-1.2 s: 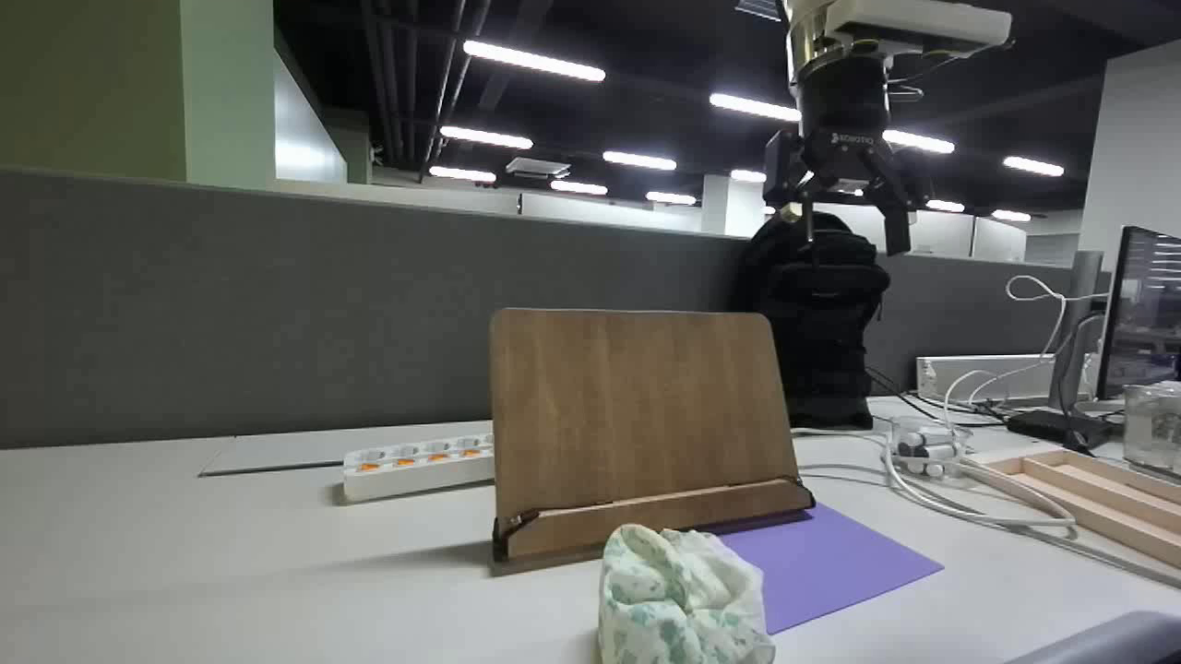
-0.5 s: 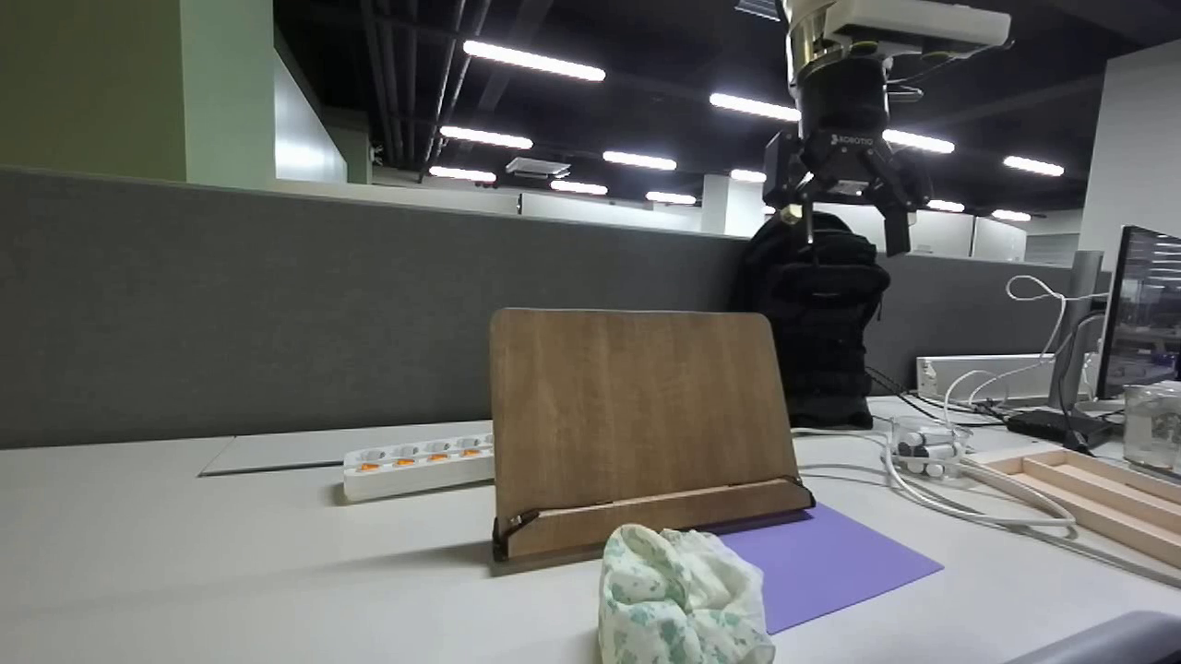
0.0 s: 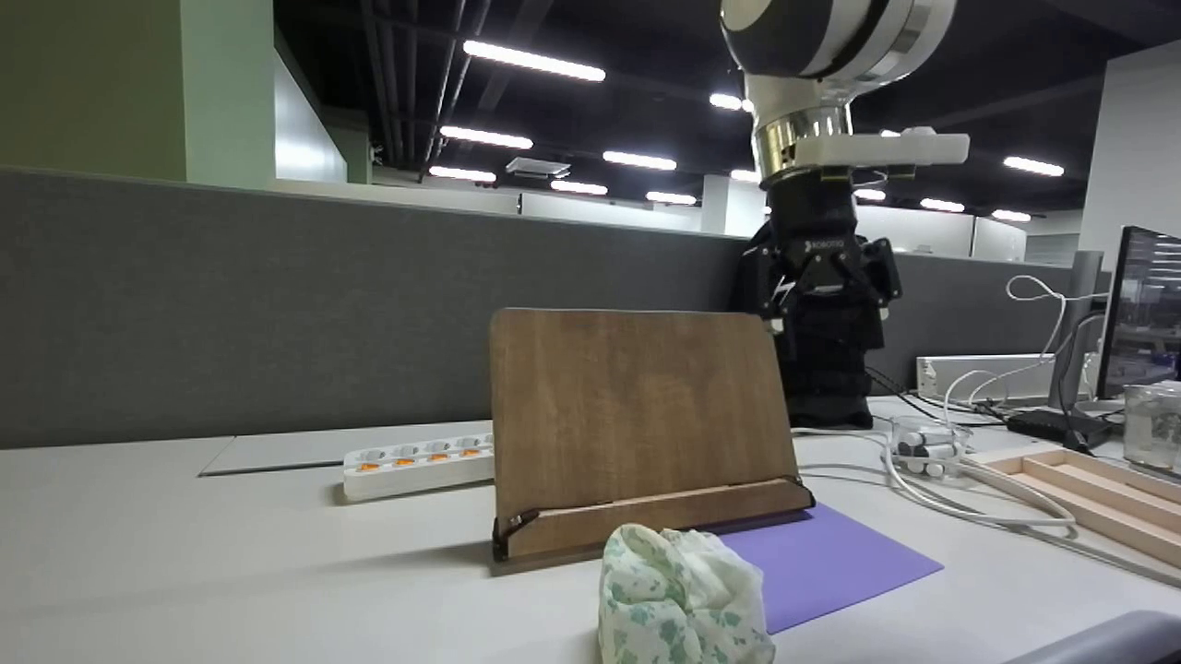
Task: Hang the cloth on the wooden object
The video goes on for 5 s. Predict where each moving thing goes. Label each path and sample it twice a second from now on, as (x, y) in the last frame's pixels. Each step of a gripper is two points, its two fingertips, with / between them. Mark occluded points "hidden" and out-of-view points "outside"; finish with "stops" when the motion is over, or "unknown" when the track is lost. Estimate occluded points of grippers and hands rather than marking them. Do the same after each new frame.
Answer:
white cloth with green floral print: (683, 603) (683, 603) (683, 603) (683, 603) (683, 604) (680, 605) (666, 607) (599, 583) (494, 544) (483, 467) (487, 384)
gripper: (869, 350)/(791, 360) (847, 469)/(769, 484) (805, 514)/(730, 533) (804, 525)/(739, 557) (761, 553)/(714, 591) (736, 578)/(716, 594) (698, 586)/(697, 587) (567, 488)/(566, 489) (464, 422)/(462, 422) (476, 390)/(475, 390) (488, 257)/(488, 257)

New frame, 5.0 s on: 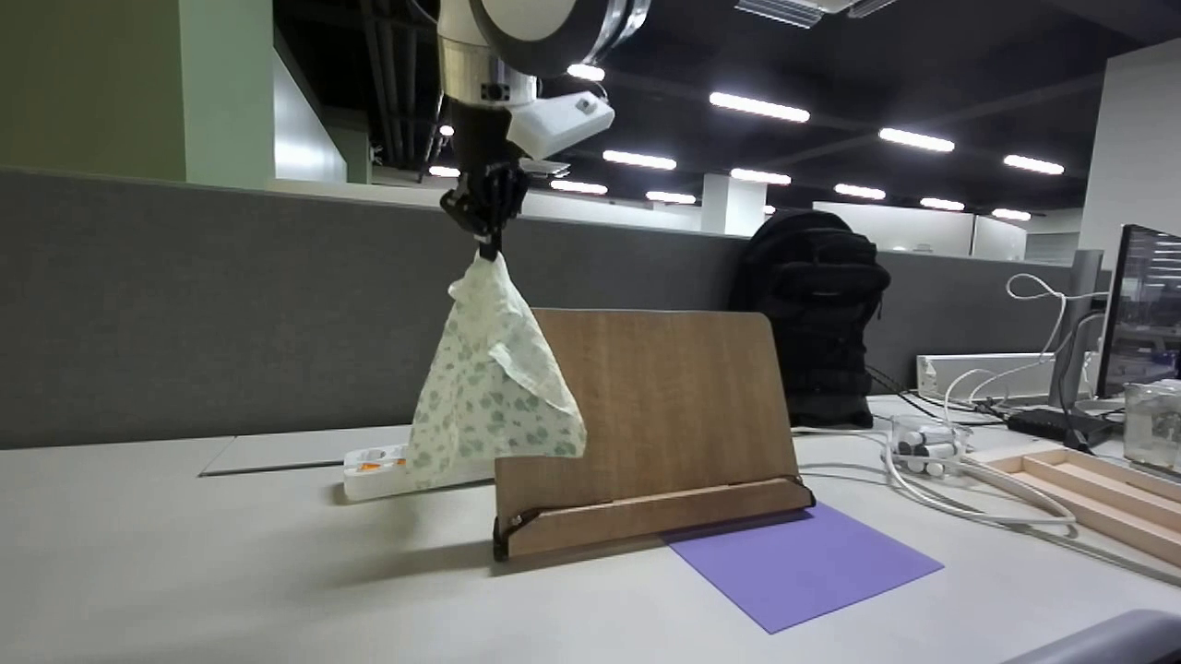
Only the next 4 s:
white cloth with green floral print: (487, 384) (466, 290) (533, 242) (551, 232) (584, 222) (632, 244) (660, 278) (665, 314) (661, 389)
gripper: (488, 257)/(488, 257) (474, 178)/(473, 179) (549, 136)/(548, 137) (550, 142)/(549, 143) (590, 117)/(589, 118) (647, 131)/(646, 131) (675, 176)/(674, 177) (676, 184)/(657, 188) (658, 162)/(604, 174)

